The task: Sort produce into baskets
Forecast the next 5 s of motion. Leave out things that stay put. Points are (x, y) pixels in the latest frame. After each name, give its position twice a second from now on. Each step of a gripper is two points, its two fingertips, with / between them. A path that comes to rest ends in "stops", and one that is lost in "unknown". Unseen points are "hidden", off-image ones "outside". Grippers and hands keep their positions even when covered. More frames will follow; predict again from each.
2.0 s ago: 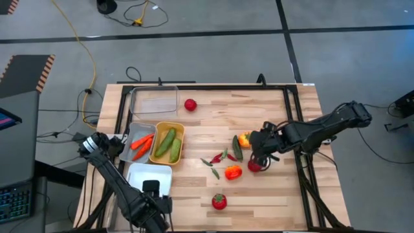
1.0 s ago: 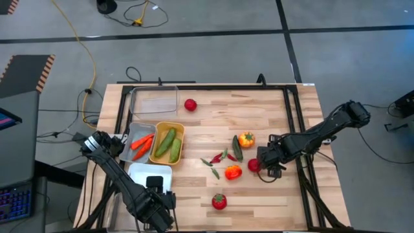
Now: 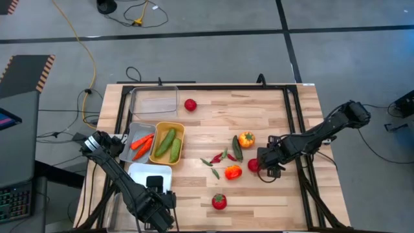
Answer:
white garlic bulb: hidden hidden hidden (257, 162) (229, 163) (224, 162) (219, 161) (216, 160) (216, 160) (212, 162) (186, 180)
robot's left gripper: (159, 196)/(158, 209) (161, 195)/(160, 207) (160, 184)/(158, 196) (167, 167)/(166, 179) (186, 164)/(186, 177) (199, 160)/(199, 174) (208, 151)/(210, 165) (213, 152)/(214, 163) (214, 157)/(214, 157) (210, 160)/(210, 161) (170, 183)/(170, 184)
robot's right gripper: (267, 165)/(267, 154) (266, 164)/(267, 155) (265, 164)/(265, 158) (259, 165)/(259, 158) (232, 167)/(231, 159) (223, 166)/(221, 156) (222, 164)/(220, 154) (222, 163)/(221, 154) (222, 164)/(220, 153) (222, 164)/(219, 148) (227, 166)/(224, 152)

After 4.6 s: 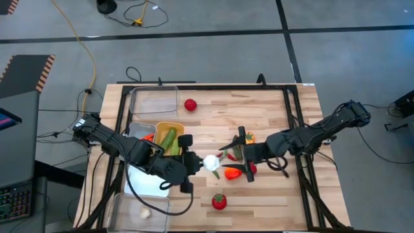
white garlic bulb: (211, 162) (180, 185) (149, 207) (150, 207) (153, 214) stops
small beige garlic bulb: (146, 212) hidden hidden hidden hidden (137, 217) stops
robot's left gripper: (206, 162)/(206, 162) (162, 188)/(162, 188) (140, 210)/(140, 210) (136, 211)/(137, 214) (147, 201)/(148, 209) (170, 190)/(172, 197) (179, 180)/(179, 187) stops
robot's right gripper: (222, 164)/(219, 149) (228, 166)/(225, 152) (228, 166)/(226, 152) (228, 166)/(226, 152) (228, 166)/(226, 152) (228, 167)/(226, 153) (228, 188)/(224, 174) (222, 205)/(217, 192) (218, 201)/(214, 188) (218, 202)/(213, 185) (219, 204)/(215, 188)

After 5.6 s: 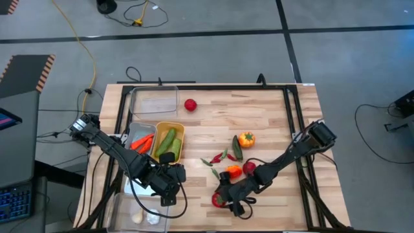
red tomato with green stem: (219, 200) (218, 201) (215, 200) (197, 192) (175, 182) (160, 176) (159, 177) (159, 178) (162, 176) stops
robot's left gripper: (180, 178)/(181, 185) (180, 178)/(181, 185) (179, 177)/(180, 185) (176, 164)/(176, 172) (171, 145)/(172, 153) (170, 144)/(171, 152) (170, 144)/(171, 152) (172, 145)/(173, 154) (181, 147)/(182, 161) (208, 156)/(209, 170) (219, 156)/(221, 170)
robot's right gripper: (221, 208)/(216, 193) (220, 208)/(215, 194) (218, 208)/(214, 194) (198, 199)/(194, 184) (172, 185)/(171, 170) (159, 183)/(160, 169) (159, 185)/(159, 167) (166, 183)/(165, 165) (200, 168)/(200, 149) (236, 150)/(240, 131) (247, 147)/(253, 128)

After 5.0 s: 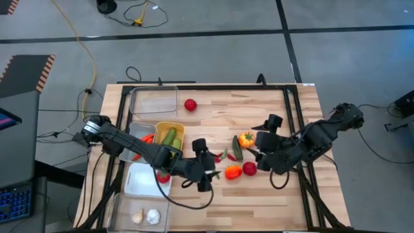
orange-red ribbed tomato: (233, 172) (233, 172) (233, 172) (233, 172) (233, 172) (231, 172) (220, 178) hidden hidden hidden hidden
robot's left gripper: (218, 157)/(220, 171) (221, 153)/(224, 166) (226, 158)/(228, 177) (232, 165)/(233, 184) (234, 164)/(237, 182) (234, 165)/(236, 177) (215, 173)/(215, 186) (172, 174)/(172, 187) (159, 181)/(159, 195) (158, 178)/(158, 195) (159, 176)/(160, 194)
robot's right gripper: (247, 147)/(252, 128) (247, 147)/(252, 128) (252, 144)/(258, 125) (254, 147)/(260, 131) (252, 151)/(258, 136) (249, 153)/(255, 138) (250, 157)/(255, 141) stops

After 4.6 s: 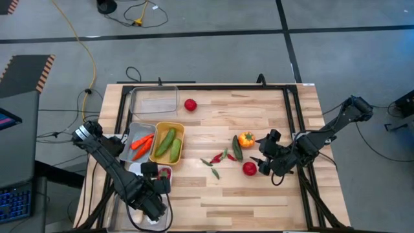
smooth red tomato: (250, 168) (250, 168) (250, 168) (250, 168) (248, 167) (234, 173) (201, 179) (173, 179) hidden hidden hidden
robot's left gripper: (158, 178)/(158, 195) (160, 175)/(161, 193) (165, 174)/(166, 192) (166, 175)/(167, 192) (167, 175)/(167, 193) (174, 175)/(175, 193) (179, 167)/(180, 184) (174, 160)/(175, 178) stops
robot's right gripper: (250, 157)/(255, 141) (250, 157)/(255, 141) (251, 167)/(255, 152) (249, 173)/(253, 158) (248, 173)/(252, 160) (234, 181)/(237, 169) (203, 184)/(204, 171) (167, 187)/(168, 173) (157, 189)/(158, 176) stops

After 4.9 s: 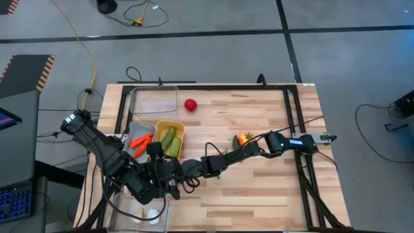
robot's left gripper: (174, 158)/(175, 175) (171, 138)/(173, 155) (167, 104)/(171, 121) (180, 93)/(182, 108) (190, 93)/(192, 105) (192, 94)/(194, 106) stops
robot's right gripper: (156, 190)/(157, 175) (175, 182)/(178, 165) (203, 159)/(207, 142) (226, 142)/(233, 126) (238, 138)/(247, 125) (240, 140)/(250, 127) (239, 140)/(249, 128) stops

